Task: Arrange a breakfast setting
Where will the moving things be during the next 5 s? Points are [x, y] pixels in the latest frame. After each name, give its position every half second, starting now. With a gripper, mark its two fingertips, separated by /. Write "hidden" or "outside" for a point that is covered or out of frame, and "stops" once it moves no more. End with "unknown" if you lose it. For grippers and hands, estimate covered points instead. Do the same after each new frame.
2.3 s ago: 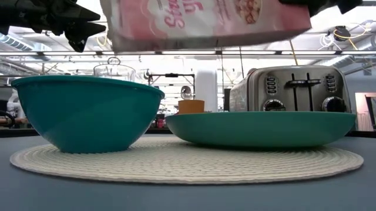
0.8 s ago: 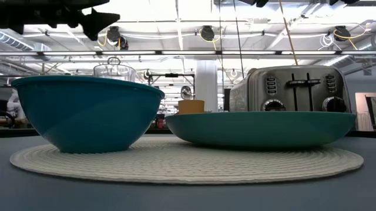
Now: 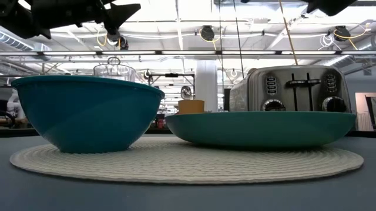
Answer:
robot's left gripper: [142, 6]/outside [151, 5]/outside [173, 1]/outside outside outside outside outside outside stops

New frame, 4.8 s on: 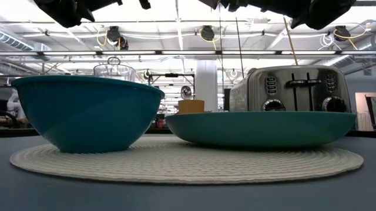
pink strawberry yogurt cereal box: hidden hidden hidden hidden [110, 2] [101, 16] [93, 42] [87, 63] [83, 75] [82, 79] [87, 81]
robot's left gripper: outside outside outside outside outside [83, 20]/[88, 19] [75, 46]/[81, 45] [71, 73]/[77, 74] [70, 85]/[77, 86] [70, 86]/[76, 86] [75, 91]/[80, 91]
robot's right gripper: outside outside outside/[219, 7] outside/[222, 7] stops

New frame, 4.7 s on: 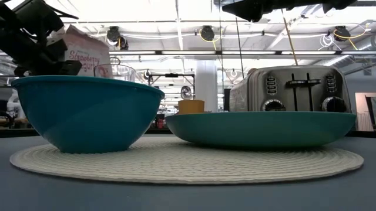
pink strawberry yogurt cereal box: [82, 79] [90, 83] [89, 83] stops
robot's left gripper: [70, 86]/[76, 87] [75, 91]/[80, 91] [75, 91]/[80, 91] [74, 89]/[79, 90] [70, 87]/[81, 88] [68, 85]/[84, 86] [66, 85]/[85, 86] [66, 74]/[86, 76] [70, 59]/[90, 56] [69, 44]/[89, 39] [71, 26]/[90, 18]

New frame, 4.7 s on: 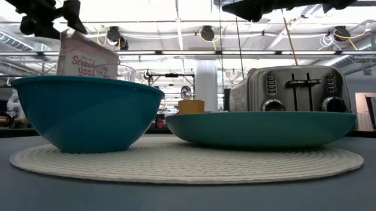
robot's left gripper: [69, 40]/[89, 34] [81, 14]/[96, 1] [108, 6]/outside [128, 8]/outside [125, 37]/[124, 17] [125, 41]/[123, 20] stops
robot's right gripper: outside/[222, 8] outside/[222, 8] outside/[222, 9] outside/[224, 14] [221, 4]/[235, 17] [240, 39]/[257, 44] [242, 65]/[259, 68] [241, 70]/[254, 74] [244, 72]/[254, 74] [246, 72]/[253, 74] [246, 70]/[250, 71]

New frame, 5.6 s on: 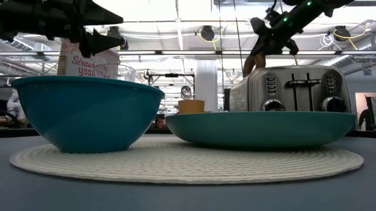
brown bagel: [254, 68] [251, 53] [244, 43] [240, 42] [242, 58] [244, 83] [245, 101] [248, 100] [250, 100] hidden hidden
robot's right gripper: [249, 52]/[252, 54] [244, 36]/[247, 39] [238, 23]/[240, 28] [234, 13]/[234, 19] [236, 29]/[234, 35] [238, 60]/[235, 63] [239, 77]/[236, 79] [240, 77]/[236, 79] [245, 74]/[241, 78] [247, 72]/[240, 80] [249, 68]/[237, 82]

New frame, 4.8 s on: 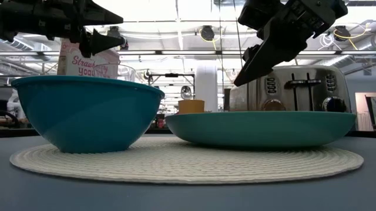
robot's right gripper: [249, 70]/[238, 81] [250, 67]/[236, 82] [266, 47]/[240, 73] outside outside outside outside outside stops

